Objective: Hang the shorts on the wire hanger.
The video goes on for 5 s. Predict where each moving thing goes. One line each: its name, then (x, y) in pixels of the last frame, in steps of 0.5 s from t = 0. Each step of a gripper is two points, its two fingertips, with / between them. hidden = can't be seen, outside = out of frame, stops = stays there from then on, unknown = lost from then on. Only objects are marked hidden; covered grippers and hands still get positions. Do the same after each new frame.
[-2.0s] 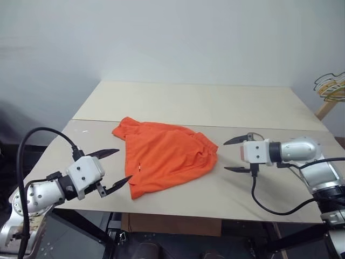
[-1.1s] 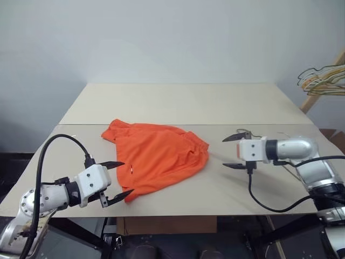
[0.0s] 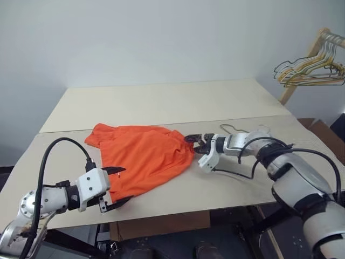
orange shorts: (140, 159) (140, 158) (143, 161) (144, 163) (144, 165) (149, 157) (148, 88) (149, 120) (153, 156) (152, 167) (151, 169)
green wire hanger: (251, 141) (251, 141) (251, 141) (250, 141) (248, 140) (249, 139) (251, 138) (242, 138) (248, 141) stops
left gripper: (126, 169)/(134, 196) (125, 172)/(133, 197) (120, 178)/(124, 205) (116, 185)/(117, 206) (111, 201)/(111, 204) (98, 179)/(98, 182) (88, 54)/(89, 57) (96, 135)/(96, 137) (102, 195)/(102, 198) (109, 189)/(108, 216) (130, 162)/(133, 194)
right gripper: (184, 138)/(192, 149) (188, 144)/(189, 146) (194, 153)/(195, 155) (197, 158)/(198, 160) (198, 165)/(200, 167) (210, 162)/(211, 164) (208, 65)/(209, 67) (199, 132)/(200, 135) (207, 174)/(208, 176) (218, 158)/(221, 178) (232, 138)/(230, 154)

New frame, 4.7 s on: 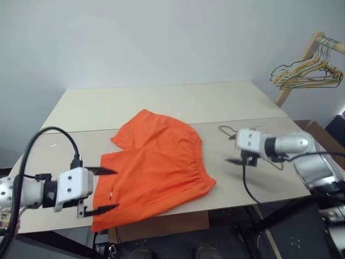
orange shorts: (151, 168) (150, 169) (149, 170) (152, 168) (155, 167) (155, 164) (155, 160) (156, 158) (156, 160) (157, 166) (151, 166)
green wire hanger: (250, 141) (249, 141) (249, 140) (253, 141) (257, 142) (262, 137) (268, 130) (265, 132) (257, 125) (249, 98) (221, 93)
left gripper: (118, 173)/(120, 205) (138, 156)/(142, 187) (155, 141)/(162, 172) (153, 148)/(161, 178) (151, 154)/(161, 185) (152, 156)/(160, 188) (153, 158)/(159, 191) (149, 165)/(155, 198) (150, 146)/(160, 174) (160, 97)/(181, 113) (170, 78)/(195, 82)
right gripper: (228, 138)/(225, 160) (234, 139)/(233, 150) (239, 139)/(240, 142) (238, 140)/(239, 143) (237, 140)/(238, 144) (241, 136)/(242, 140) (246, 131)/(247, 135) (247, 133)/(248, 135) (245, 125)/(246, 126) (237, 96)/(238, 98) (211, 103)/(212, 104)

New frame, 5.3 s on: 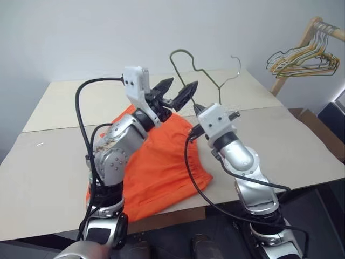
green wire hanger: (205, 91) (199, 89) (198, 89) (173, 79) (165, 70) (163, 64) (177, 57) (191, 51) (240, 153) (242, 173) (238, 172)
left gripper: (174, 78)/(198, 81) (178, 76)/(191, 78) (186, 79)/(188, 80) (155, 72)/(157, 73) (136, 62)/(139, 64) (128, 63)/(131, 65) (140, 90)/(147, 99) (151, 118)/(163, 132) (150, 150)/(153, 177) (154, 156)/(154, 184) (153, 153)/(156, 181)
right gripper: (194, 105)/(196, 105) (189, 104)/(190, 104) (188, 105)/(190, 105) (206, 105)/(189, 122) (195, 121)/(187, 135) (187, 128)/(185, 140) (189, 128)/(188, 135) (191, 128)/(191, 129) (248, 193)/(248, 194) (249, 208)/(249, 210) (247, 207)/(247, 209)

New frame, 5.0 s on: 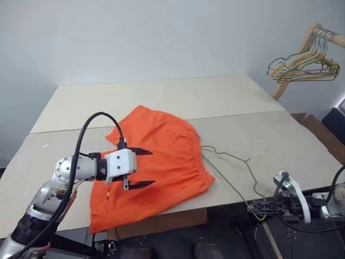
orange shorts: (150, 167) (145, 169) (149, 167) (153, 164) (156, 161) (151, 162) (143, 167) (142, 167) (141, 168) (140, 168) (136, 167)
green wire hanger: (238, 172) (223, 169) (218, 160) (215, 150) (211, 141) (197, 127) (181, 129) (175, 126) (170, 123) (165, 120) (163, 117)
left gripper: (153, 153)/(156, 181) (152, 154)/(154, 182) (151, 154)/(154, 182) (151, 154)/(154, 182) (152, 154)/(155, 181) (149, 91)/(151, 120) (163, 104)/(156, 129) (158, 109)/(153, 128) (151, 114)/(149, 124) (144, 118)/(144, 121) (141, 117)/(141, 120)
right gripper: (247, 207)/(247, 209) (237, 202)/(237, 204) (230, 192)/(230, 194) (225, 181)/(225, 183) (220, 173)/(220, 175) (217, 161)/(218, 162) (206, 156)/(207, 158) (213, 151)/(211, 155) (222, 144)/(218, 153) (231, 137)/(224, 150) (214, 154)/(209, 162)

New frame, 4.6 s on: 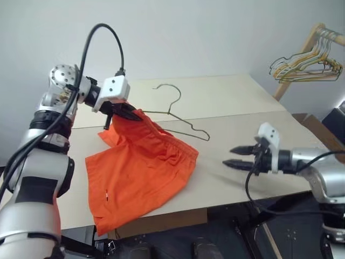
orange shorts: (137, 167) (136, 167) (135, 168) (144, 168) (154, 168) (168, 157) (179, 147) (181, 149) (184, 153) (187, 154) (205, 154)
green wire hanger: (163, 118) (163, 117) (163, 115) (159, 125) (157, 135) (168, 122) (177, 111) (179, 112) (183, 117) (185, 118) (212, 114)
left gripper: (141, 118)/(142, 120) (141, 117)/(141, 120) (141, 117)/(141, 119) (137, 124)/(138, 126) (136, 130)/(136, 133) (145, 118)/(146, 121) (153, 107)/(153, 110) (156, 109)/(156, 112) (160, 113)/(160, 116) (156, 110)/(157, 118) (147, 89)/(152, 115)
right gripper: (229, 151)/(222, 162) (210, 155)/(206, 162) (190, 160)/(190, 162) (201, 158)/(201, 160) (214, 154)/(214, 156) (215, 131)/(215, 133) (213, 112)/(212, 117) (214, 114)/(209, 127) (209, 120)/(204, 132) (207, 128)/(206, 131) (231, 129)/(230, 132)

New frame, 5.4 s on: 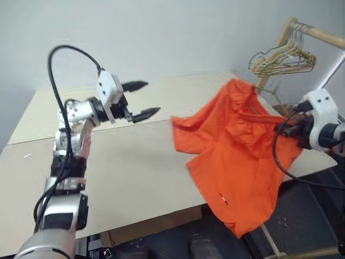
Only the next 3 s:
orange shorts: (241, 151) (279, 146) (301, 144) (304, 147) (306, 148) stops
left gripper: (149, 83)/(161, 108) (163, 97)/(175, 122) (172, 104)/(185, 129) (177, 102)/(190, 128) (179, 100)/(193, 127) (180, 97)/(195, 125) (181, 94)/(196, 123)
right gripper: (276, 126)/(276, 129) (315, 119)/(315, 122) (340, 115)/(340, 118) outside outside outside outside

